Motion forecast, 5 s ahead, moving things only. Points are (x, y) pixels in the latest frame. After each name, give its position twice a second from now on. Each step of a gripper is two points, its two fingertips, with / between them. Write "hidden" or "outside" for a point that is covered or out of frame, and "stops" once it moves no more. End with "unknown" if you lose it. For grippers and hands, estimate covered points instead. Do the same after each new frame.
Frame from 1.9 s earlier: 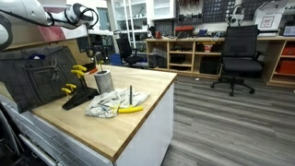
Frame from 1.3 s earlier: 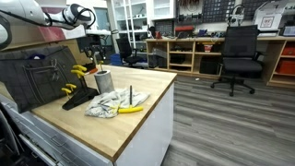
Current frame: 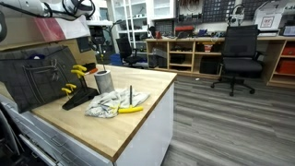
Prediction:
yellow T-handle hex key: (104, 70) (102, 68) (99, 66) (98, 65) (101, 67) (103, 70) (102, 70) (99, 67) (87, 54) (72, 46) (72, 44)
gripper: (103, 57)/(101, 57) (99, 48)/(96, 49) (94, 51)/(92, 51) (93, 51)/(91, 51) (98, 51)/(95, 52) (100, 58)/(98, 58) (101, 59)/(98, 60) (95, 56)/(93, 56) (79, 43)/(76, 44) (59, 27)/(56, 28) (58, 33)/(54, 33)

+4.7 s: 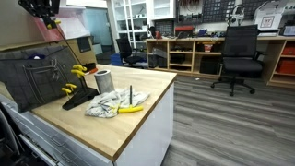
yellow T-handle hex key: (67, 44) (74, 44) (82, 45) (80, 53) (78, 58) (78, 58) (77, 60) (76, 63) (75, 66) (74, 71) (74, 72)
gripper: (56, 28)/(52, 28) (63, 34)/(59, 34) (78, 30)/(74, 30) (76, 39)/(73, 39) (76, 43)/(72, 43) (75, 44)/(72, 44) (73, 45)/(70, 45) (69, 49)/(66, 49) (72, 51)/(69, 52) (68, 58)/(65, 58) (68, 59)/(66, 59)

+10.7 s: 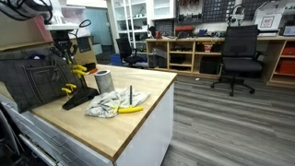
gripper: (72, 64)/(69, 64) (71, 64)/(68, 64) (71, 64)/(68, 65) (70, 64)/(67, 65) (70, 64)/(67, 64) (70, 64)/(68, 65) (71, 65)/(68, 66) (72, 67)/(69, 67) (73, 69)/(70, 69) (76, 72)/(67, 74) (78, 68)/(62, 71)

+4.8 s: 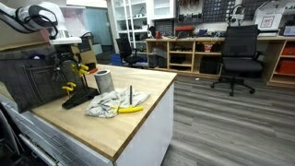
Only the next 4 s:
gripper: (78, 71)/(63, 74) (74, 59)/(57, 62) (65, 44)/(46, 48) (54, 44)/(32, 44) (51, 51)/(29, 50) (39, 60)/(20, 57) (25, 62)/(11, 58) (23, 59)/(16, 56) (17, 48)/(15, 49)

